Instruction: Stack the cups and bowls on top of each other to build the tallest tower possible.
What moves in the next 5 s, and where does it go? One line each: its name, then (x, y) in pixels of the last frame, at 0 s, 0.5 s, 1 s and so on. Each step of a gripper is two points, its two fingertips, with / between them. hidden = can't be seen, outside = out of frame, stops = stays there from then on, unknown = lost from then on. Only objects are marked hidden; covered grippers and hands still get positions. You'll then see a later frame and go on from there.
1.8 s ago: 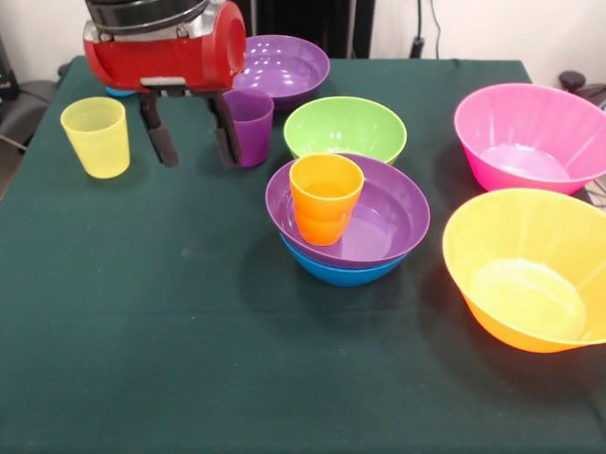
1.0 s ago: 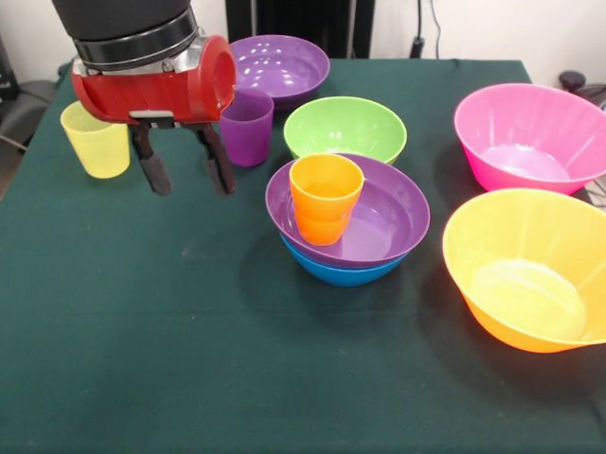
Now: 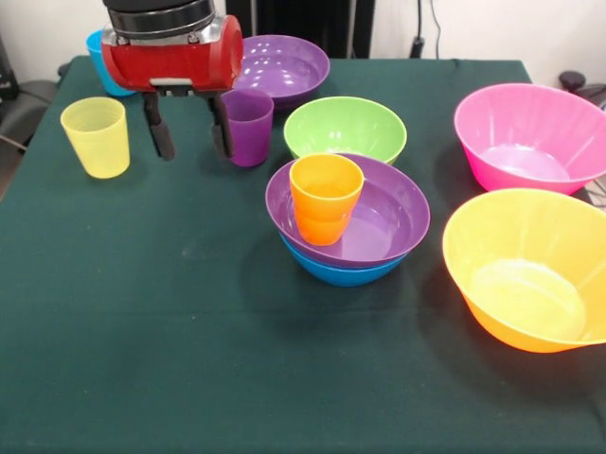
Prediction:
gripper: (222, 158)/(179, 157) (225, 155)/(183, 155) (231, 147)/(191, 147) (236, 136)/(195, 137) (237, 121)/(196, 122) (236, 121)/(195, 122) (236, 123)/(195, 124) (237, 128)/(195, 129) (236, 132)/(194, 133) (243, 131)/(201, 132) (243, 110)/(201, 111)

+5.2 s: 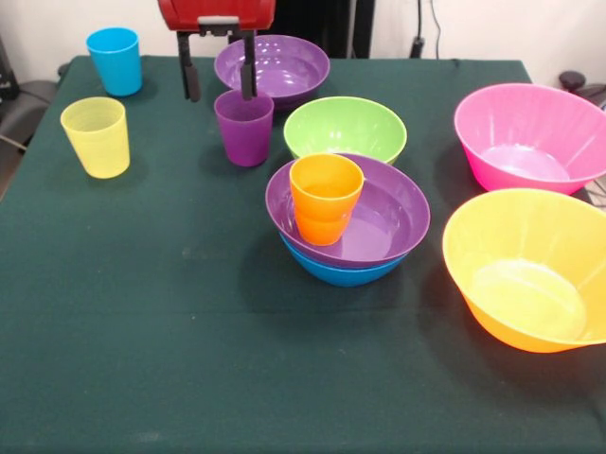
gripper: (247, 99)/(205, 100) (253, 90)/(213, 92) (269, 104)/(230, 107) (277, 118)/(239, 122) (278, 119)/(240, 123) (276, 119)/(238, 123) (274, 118)/(236, 123) (274, 118)/(236, 122) (272, 115)/(234, 119) (278, 107)/(239, 111) (310, 104)/(269, 108)

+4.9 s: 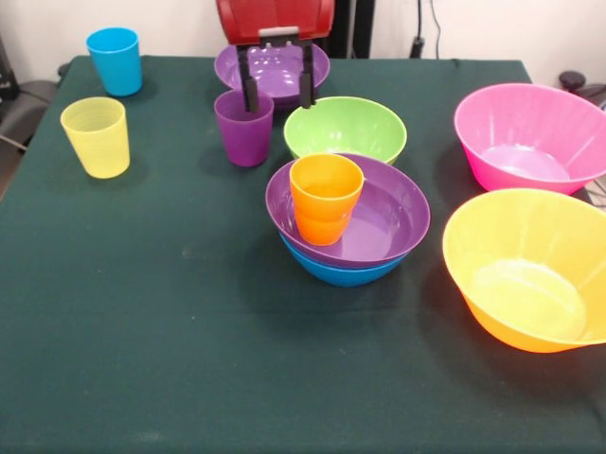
gripper: (305, 105)/(264, 109) (323, 110)/(280, 113) (352, 124)/(306, 129) (371, 138)/(323, 144) (355, 114)/(310, 119) (351, 113)/(308, 119) (349, 119)/(308, 126) (345, 120)/(306, 127) (335, 124)/(298, 130) (331, 123)/(294, 129) (323, 119)/(286, 124)

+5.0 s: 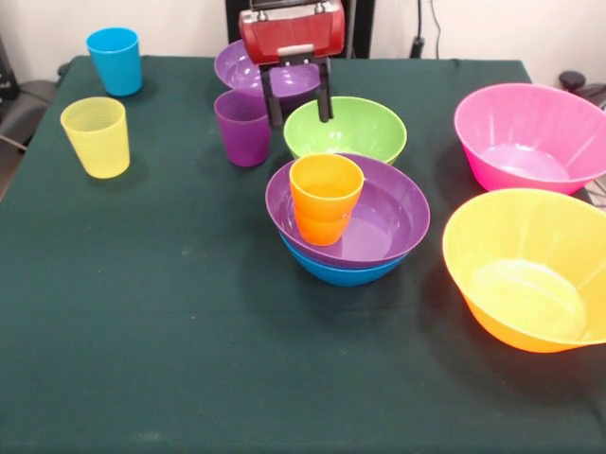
gripper: (323, 119)/(286, 124) (315, 107)/(278, 111) (302, 92)/(265, 96) (301, 88)/(265, 92) (315, 92)/(279, 96) (322, 94)/(288, 99) (326, 98)/(291, 103) (318, 97)/(283, 103) (302, 97)/(267, 102) (331, 97)/(296, 103) (372, 95)/(337, 102)

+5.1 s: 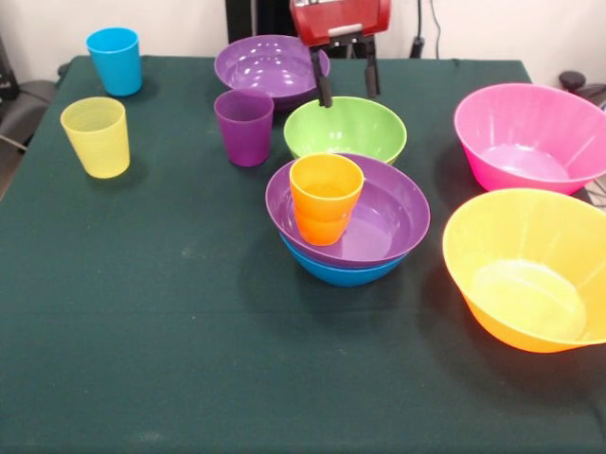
gripper: (372, 95)/(337, 102) (343, 97)/(308, 102) (306, 98)/(270, 102) (301, 98)/(266, 102) (309, 106)/(276, 110) (316, 113)/(285, 117) (319, 114)/(288, 119) (305, 105)/(273, 110) (296, 99)/(263, 103) (283, 98)/(251, 102) (287, 103)/(256, 108)

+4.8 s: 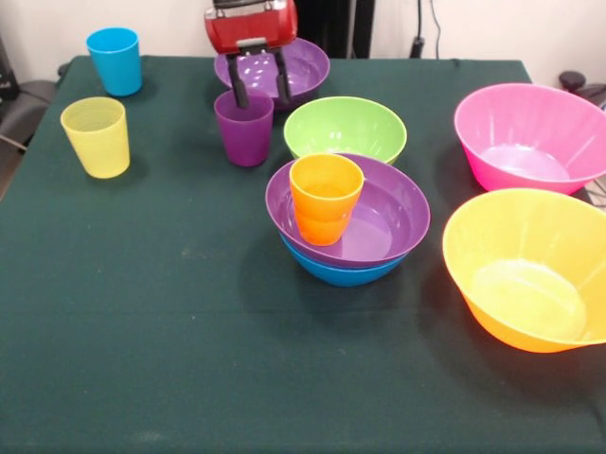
purple cup: (244, 127) (244, 127) (247, 128) (253, 128) (251, 129) (251, 131) (259, 132) (257, 117) (245, 91) (252, 58) (271, 33)
gripper: (282, 101)/(251, 105) (292, 106)/(261, 110) (305, 108)/(274, 113) (316, 112)/(285, 118) (309, 112)/(279, 118) (282, 114)/(282, 114) (281, 111)/(281, 111) (284, 92)/(284, 92) (273, 60)/(273, 60) (283, 28)/(283, 28) (305, 2)/(305, 2)

